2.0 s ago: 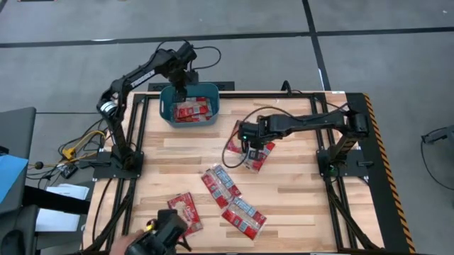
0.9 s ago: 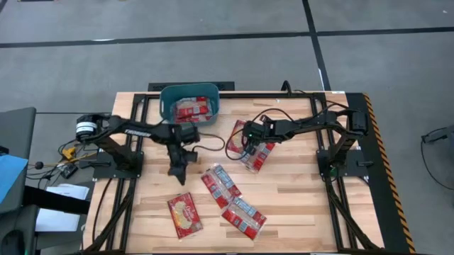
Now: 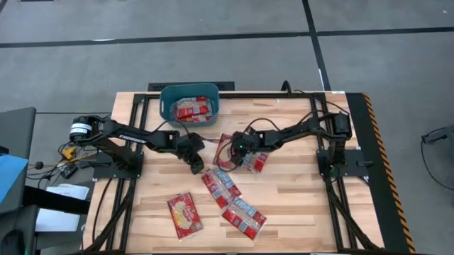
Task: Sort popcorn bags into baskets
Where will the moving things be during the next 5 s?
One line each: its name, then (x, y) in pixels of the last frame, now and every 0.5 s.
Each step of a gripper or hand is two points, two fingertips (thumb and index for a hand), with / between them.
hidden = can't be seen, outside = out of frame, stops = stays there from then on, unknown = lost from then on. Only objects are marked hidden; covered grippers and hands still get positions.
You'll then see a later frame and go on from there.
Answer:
red popcorn bag: (228, 152) (227, 153) (226, 154) (223, 154) (220, 153) (220, 154) (221, 153) (217, 151) (216, 152) (216, 155) (204, 127)
robot's left gripper: (201, 156)/(205, 162) (203, 155)/(207, 157) (203, 152)/(208, 155) (208, 152)/(213, 156) (210, 154)/(215, 157) (211, 154)/(216, 158) (210, 154)/(216, 158) (210, 154)/(216, 157) (212, 156)/(214, 157) (215, 158)/(215, 159) (200, 131)/(200, 131)
robot's right gripper: (232, 149)/(234, 145) (230, 151)/(232, 147) (226, 151)/(228, 148) (231, 157)/(234, 154) (225, 154)/(228, 151) (221, 154)/(224, 151) (230, 159)/(233, 156) (223, 157)/(226, 154) (222, 158)/(225, 154) (236, 159)/(238, 154) (239, 153)/(242, 149)

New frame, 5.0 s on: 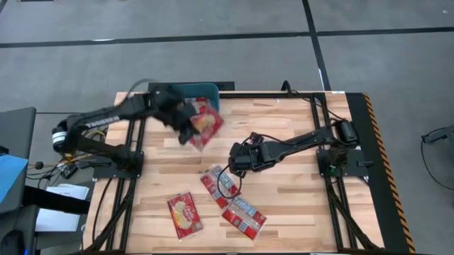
red popcorn bag: (204, 127) (192, 103) (192, 107) stops
red and blue popcorn bag: (255, 154) (255, 154) (255, 154) (255, 154) (255, 154) (255, 154) (253, 152) (252, 151) (243, 154) (241, 153) (239, 150)
hand on the left: outside outside (135, 239)/(144, 236) (138, 233)/(146, 229) (140, 228)/(149, 224) outside outside outside outside outside outside
robot's left gripper: (200, 131)/(200, 131) (184, 104)/(184, 105) (184, 106)/(184, 107) (186, 102)/(186, 103) (186, 93)/(185, 99) (181, 87)/(182, 97) (201, 104)/(202, 111) (211, 143)/(214, 147) (206, 148)/(212, 152) (213, 154)/(219, 157) (214, 156)/(220, 159)
robot's right gripper: (239, 153)/(242, 149) (240, 156)/(243, 151) (241, 156)/(243, 151) (241, 156)/(243, 151) (241, 156)/(243, 151) (245, 155)/(248, 151) (257, 156)/(261, 153) (253, 156)/(257, 152) (233, 161)/(235, 157) (248, 155)/(252, 152) (236, 153)/(239, 150)

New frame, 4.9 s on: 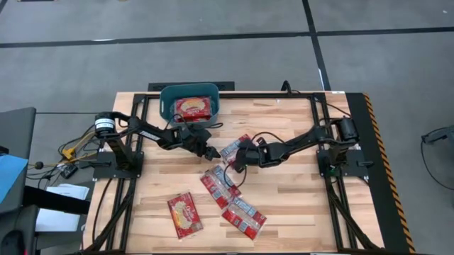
red and blue popcorn bag: (238, 150) (242, 148) (232, 149) (229, 149) (226, 152) (226, 154) (226, 143) (214, 117) (205, 113) (196, 108) (190, 102)
robot's left gripper: (214, 156)/(220, 159) (214, 156)/(220, 158) (214, 156)/(220, 158) (214, 156)/(220, 159) (216, 156)/(219, 157) (219, 156)/(219, 156) (221, 148)/(221, 148) (203, 117)/(203, 117) (187, 94)/(187, 94) (187, 107)/(187, 107) (184, 102)/(185, 102)
robot's right gripper: (238, 153)/(241, 150) (244, 150)/(248, 147) (237, 152)/(241, 150) (231, 155)/(234, 152) (229, 160)/(232, 157) (249, 150)/(253, 146) (265, 140)/(270, 137) stops

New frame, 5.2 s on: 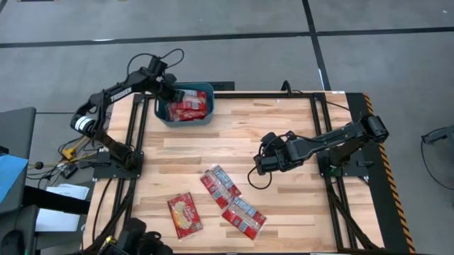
red and blue popcorn bag: (221, 186) (221, 186) (221, 186) (221, 186) (221, 186) (217, 185) (214, 181) (213, 173) (213, 169) stops
robot's left gripper: (180, 99)/(182, 99) (172, 99)/(177, 100) (182, 132)/(185, 134) (188, 154)/(191, 156) (191, 161)/(196, 164) (194, 166)/(200, 169) stops
robot's right gripper: (265, 143)/(269, 140) (257, 145)/(261, 141) (233, 164)/(236, 160) (229, 178)/(231, 174) (225, 182)/(226, 177) (223, 187)/(225, 183) (213, 180)/(214, 176) (209, 172)/(210, 168) (219, 177)/(221, 172) (214, 167)/(216, 163) (228, 168)/(230, 164)

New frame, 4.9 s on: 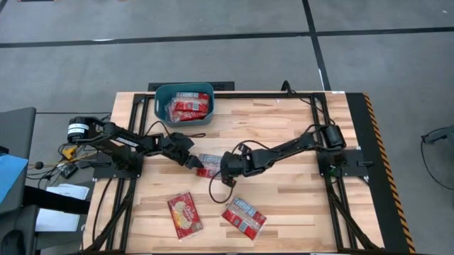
red and blue popcorn bag: (215, 167) (211, 166) (209, 164) (211, 165) (208, 138) (202, 114) (194, 106) (186, 98) (189, 102) (192, 105) (194, 108)
robot's left gripper: (195, 165)/(201, 168) (196, 165)/(202, 168) (198, 164)/(202, 165) (203, 163)/(203, 163) (201, 142)/(201, 142) (192, 101)/(192, 102) (177, 96)/(177, 95) (179, 98)/(180, 98) (178, 98)/(182, 97) (176, 89)/(181, 88) (172, 98)/(177, 98)
robot's right gripper: (226, 166)/(228, 162) (223, 173)/(225, 168) (219, 174)/(221, 170) (229, 172)/(230, 167) (241, 170)/(242, 165) (241, 155)/(242, 149) (260, 141)/(263, 136) (257, 146)/(260, 141) (257, 146)/(260, 141) (257, 146)/(259, 142) (250, 164)/(252, 159)

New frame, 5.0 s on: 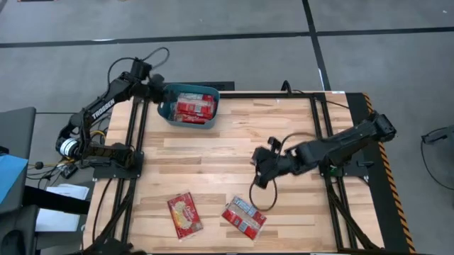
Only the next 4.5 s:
red and blue popcorn bag: (244, 217) (244, 217) (244, 217) (244, 217) (244, 217) (242, 218) (227, 200) (225, 190) (223, 184) (221, 185)
robot's left gripper: (172, 98)/(177, 98) (194, 143)/(196, 147) (204, 163)/(206, 171) (205, 179)/(210, 185) (207, 179)/(212, 183) stops
robot's right gripper: (250, 164)/(252, 159) (249, 227)/(248, 221) (249, 223)/(250, 218) (248, 216)/(249, 211) (238, 207)/(239, 202) (246, 222)/(246, 217) (233, 201)/(233, 196) (221, 183)/(221, 178) (223, 190)/(223, 186) (217, 186)/(217, 182)

